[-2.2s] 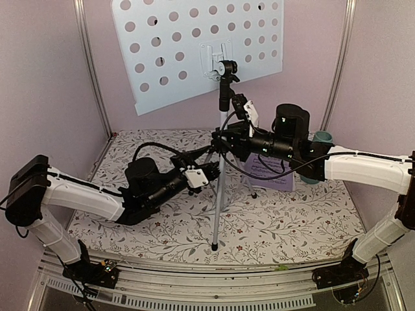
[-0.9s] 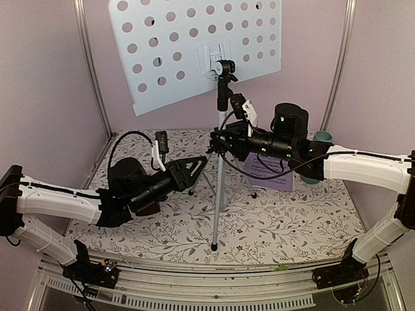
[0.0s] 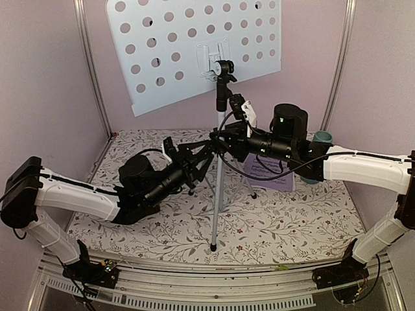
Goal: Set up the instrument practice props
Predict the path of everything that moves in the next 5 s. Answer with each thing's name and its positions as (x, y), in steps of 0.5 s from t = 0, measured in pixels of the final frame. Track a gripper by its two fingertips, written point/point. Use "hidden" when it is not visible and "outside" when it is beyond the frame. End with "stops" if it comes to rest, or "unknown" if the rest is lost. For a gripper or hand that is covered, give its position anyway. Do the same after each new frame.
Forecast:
robot's left gripper: (212, 154)/(210, 142) (212, 153)/(211, 146) (212, 152)/(211, 145) (210, 151)/(211, 146) (209, 147)/(213, 145) (210, 145)/(214, 146) (210, 144)/(214, 147) (208, 141)/(216, 149) (209, 143)/(214, 147) (203, 144)/(209, 147) (207, 148)/(211, 151)

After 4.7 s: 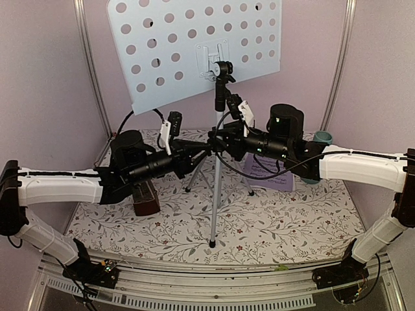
robot's left gripper: (204, 145)/(209, 148) (208, 147)/(212, 150) (211, 149)/(212, 151) (211, 148)/(212, 151) (207, 146)/(213, 159) (198, 153)/(209, 166) (193, 168)/(202, 169) (193, 168)/(196, 160) (195, 167)/(195, 157) (205, 154)/(203, 143) (209, 152)/(208, 144)

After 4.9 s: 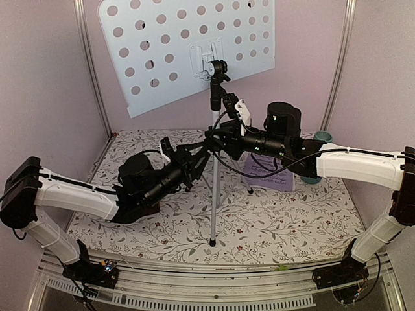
robot's left gripper: (209, 153)/(208, 144) (210, 151)/(209, 145) (209, 151)/(210, 146) (209, 150)/(212, 149) (208, 150)/(213, 151) (206, 150)/(212, 150) (203, 149)/(205, 146) (205, 148)/(206, 145) (208, 146)/(208, 144) (209, 147)/(211, 147) (209, 146)/(212, 148)

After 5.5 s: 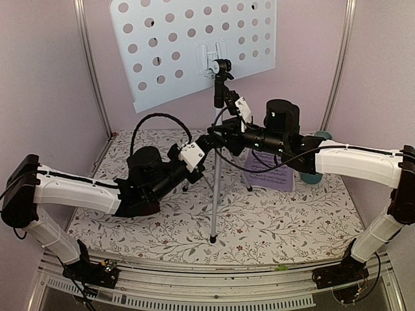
white perforated music stand: (209, 105) (206, 106) (203, 106) (200, 106) (203, 106) stops
robot's left gripper: (209, 145)/(212, 147) (202, 156)/(212, 168) (193, 150)/(205, 158) (188, 161)/(195, 158) (202, 159)/(202, 148) (206, 153)/(204, 140) (208, 150)/(205, 139) (208, 148)/(206, 140) (207, 148)/(207, 141) (207, 149)/(209, 145) (198, 154)/(205, 152)

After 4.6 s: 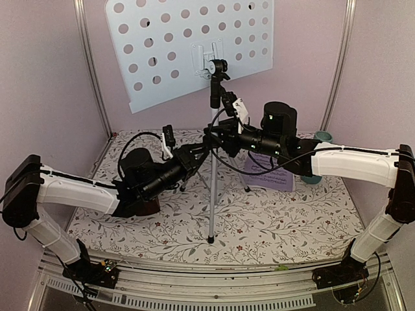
robot's left gripper: (207, 149)/(209, 145) (196, 156)/(203, 155) (198, 151)/(205, 158) (204, 141)/(208, 148) (205, 145)/(207, 148) (205, 144)/(206, 147) (199, 140)/(204, 152) (185, 142)/(195, 155) (190, 152)/(197, 154) (197, 153)/(196, 145) (197, 145)/(194, 135)

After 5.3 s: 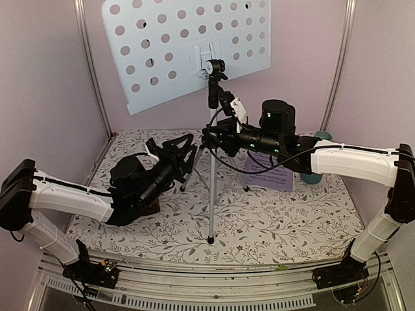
robot's left gripper: (195, 146)/(192, 136) (201, 149)/(198, 138) (206, 149)/(204, 140) (207, 146)/(206, 141) (206, 147)/(207, 143) (205, 147)/(208, 146) (204, 147)/(208, 148) (204, 147)/(208, 150) (204, 146)/(208, 150) (203, 143)/(206, 148) (203, 143)/(206, 148)

